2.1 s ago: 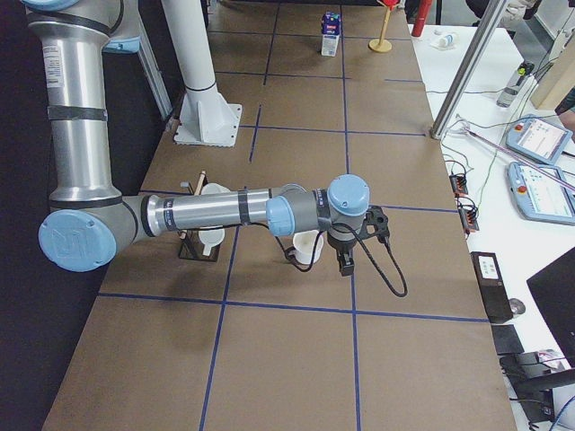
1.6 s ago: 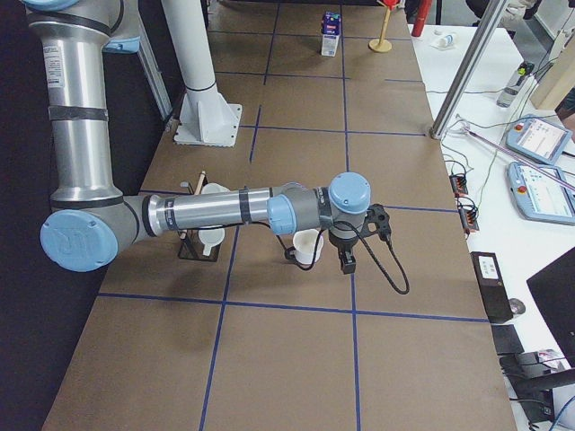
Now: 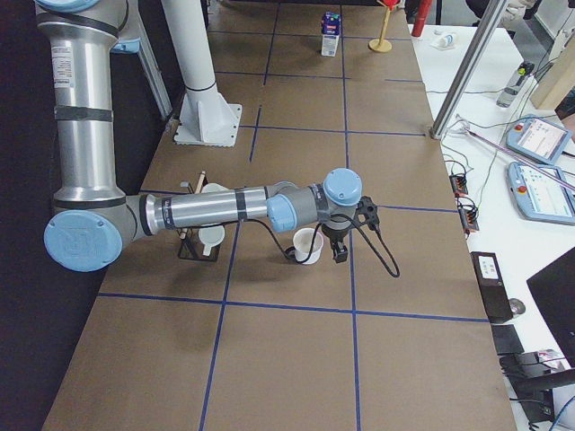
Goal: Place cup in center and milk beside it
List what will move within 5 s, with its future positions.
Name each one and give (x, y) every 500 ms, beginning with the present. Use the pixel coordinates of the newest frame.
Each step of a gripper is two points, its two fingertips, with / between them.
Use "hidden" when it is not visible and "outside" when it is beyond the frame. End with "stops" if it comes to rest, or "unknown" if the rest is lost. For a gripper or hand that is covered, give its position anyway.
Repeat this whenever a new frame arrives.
white cup: (307, 247) (307, 247) (307, 247) (307, 247) (308, 244) (316, 167) (332, 130) hidden hidden hidden hidden
robot's left gripper: outside/(340, 3) outside/(342, 3) outside/(342, 3) outside/(342, 3) outside/(342, 3) outside/(341, 3) outside/(341, 3) outside/(341, 3) outside/(342, 4) (344, 0)/(343, 7) (338, 13)/(338, 21)
robot's right gripper: (328, 226)/(335, 253) (324, 220)/(328, 246) (316, 231)/(317, 256) (310, 245)/(310, 268) (309, 246)/(309, 249) (317, 166)/(317, 167) (336, 127)/(336, 128) (336, 127)/(336, 128) (340, 112)/(338, 124) (352, 111)/(348, 132) (350, 123)/(347, 145)

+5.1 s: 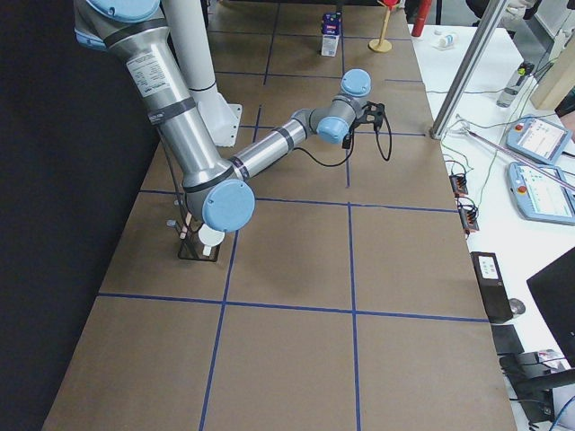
blue and white milk carton: (331, 34) (331, 34) (332, 34) (336, 35) (336, 56) (334, 79) (333, 95) stops
robot's left gripper: (338, 13)/(337, 21) (336, 19)/(334, 27) (332, 28)/(331, 34) (339, 27)/(339, 31) (335, 60)/(337, 65) (335, 83)/(337, 88) (336, 87)/(337, 92) (344, 62)/(348, 71) (349, 21)/(350, 30) outside/(348, 1) outside
robot's right gripper: (350, 124)/(347, 146) (350, 124)/(346, 146) (349, 123)/(346, 145) (348, 122)/(344, 144) (349, 129)/(345, 151) (348, 131)/(344, 154) (348, 132)/(344, 155) (348, 132)/(344, 154) (357, 148)/(356, 172) (365, 205)/(373, 233) (351, 249)/(362, 280)

